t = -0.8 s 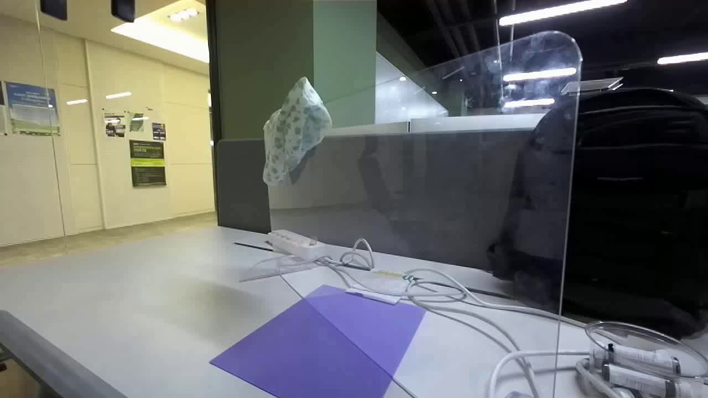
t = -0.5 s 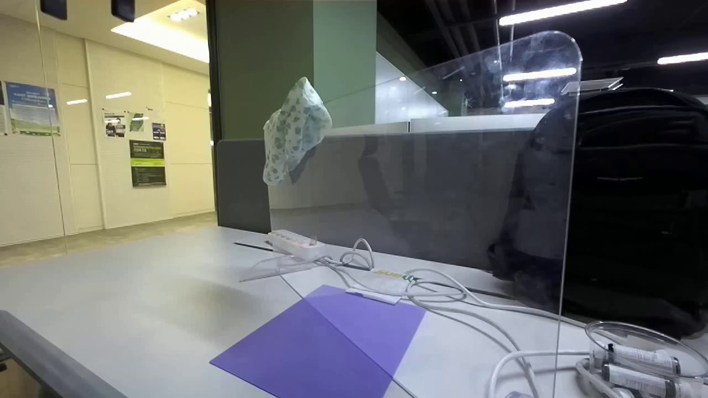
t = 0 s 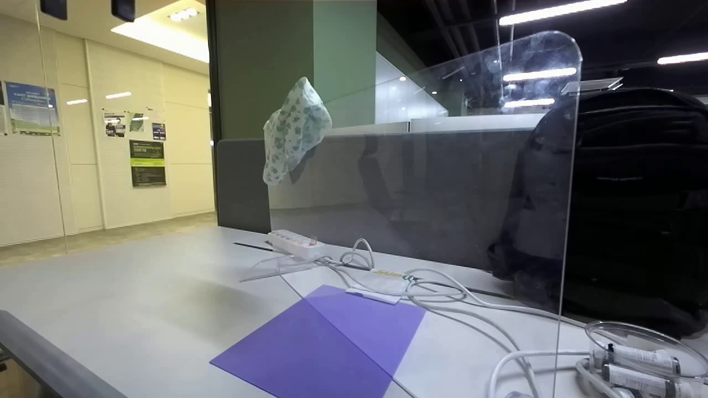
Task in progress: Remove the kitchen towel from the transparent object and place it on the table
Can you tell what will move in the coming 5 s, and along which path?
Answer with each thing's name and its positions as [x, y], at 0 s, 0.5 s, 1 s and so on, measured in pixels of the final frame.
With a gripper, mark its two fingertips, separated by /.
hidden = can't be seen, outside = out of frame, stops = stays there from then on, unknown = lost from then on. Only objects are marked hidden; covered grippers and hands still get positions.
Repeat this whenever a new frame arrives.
green patterned kitchen towel: [295, 129] [295, 129] [295, 129] [295, 129] [295, 129] [295, 129] [295, 130] [292, 131] [280, 139] [246, 179] [192, 276]
black robot gripper: [55, 18]/[124, 21] [144, 27]/[205, 20] [233, 37]/[285, 18] [266, 56]/[315, 41] [262, 82]/[311, 80] [277, 90]/[313, 87] [295, 94]/[308, 93] [282, 98]/[287, 98] [247, 108]/[253, 108] [211, 127]/[220, 127] [205, 142]/[233, 140]

